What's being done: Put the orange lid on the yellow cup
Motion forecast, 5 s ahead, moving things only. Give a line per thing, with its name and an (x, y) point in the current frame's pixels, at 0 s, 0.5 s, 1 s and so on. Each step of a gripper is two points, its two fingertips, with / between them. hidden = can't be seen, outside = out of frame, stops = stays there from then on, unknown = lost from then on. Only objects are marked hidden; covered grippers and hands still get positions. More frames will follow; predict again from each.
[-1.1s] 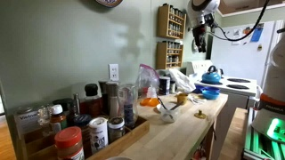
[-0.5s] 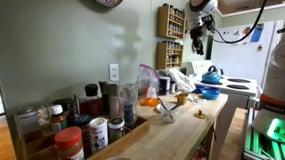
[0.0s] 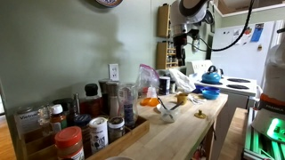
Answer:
orange lid: (146, 102) (146, 102) (146, 102) (146, 102) (146, 102) (146, 102) (146, 102) (146, 102) (145, 101) (143, 95) (149, 90)
gripper: (184, 66)/(181, 66) (179, 70)/(175, 71) (169, 77)/(159, 79) (164, 87)/(151, 88) (163, 88)/(150, 89) (160, 92)/(149, 94) (157, 97)/(150, 98) (154, 98)/(148, 99) (152, 99)/(151, 99) (150, 95)/(149, 95) (156, 89)/(155, 89)

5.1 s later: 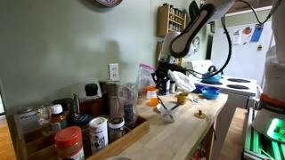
orange lid: (150, 89) (153, 84) (163, 84) (172, 83) (174, 83) (177, 86) (181, 88) (183, 91) (183, 92) stops
gripper: (157, 89)/(157, 88) (158, 84)/(158, 84) (168, 83)/(167, 83) (176, 81)/(176, 81) (177, 82)/(177, 82) (187, 88)/(187, 88) (185, 87)/(185, 87) (184, 88)/(184, 88) (183, 90)/(183, 90) stops

